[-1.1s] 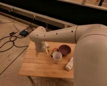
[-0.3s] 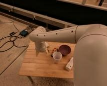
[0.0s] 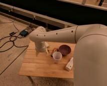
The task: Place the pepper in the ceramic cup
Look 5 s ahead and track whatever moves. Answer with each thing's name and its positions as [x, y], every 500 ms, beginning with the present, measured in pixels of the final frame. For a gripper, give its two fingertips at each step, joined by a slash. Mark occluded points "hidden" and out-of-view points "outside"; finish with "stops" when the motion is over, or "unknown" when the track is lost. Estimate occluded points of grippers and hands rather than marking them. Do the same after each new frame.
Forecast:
robot's right gripper: [37, 57]/[48, 55] [37, 57]/[48, 55] [39, 54]/[49, 52] [41, 52]/[50, 49] [41, 52]/[48, 48] [40, 51]/[47, 47] [40, 52]/[46, 48] [41, 53]/[47, 49] [41, 54]/[46, 51] [44, 51]/[44, 51] [45, 50]/[45, 50]

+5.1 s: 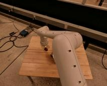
dark red pepper: [46, 49] [48, 49] [51, 51] [53, 54] [55, 58] [57, 60] [58, 60] [59, 58] [59, 57] [58, 57] [58, 58]
robot's right gripper: [45, 50]/[46, 50] [47, 50]/[48, 50] [50, 52]/[51, 52] [52, 55]/[52, 55] [54, 59]/[55, 59] [55, 61]/[56, 61] [56, 61]/[57, 61] [58, 58]/[59, 58] [54, 58]/[61, 57] [52, 58]/[62, 56] [52, 58]/[62, 57]

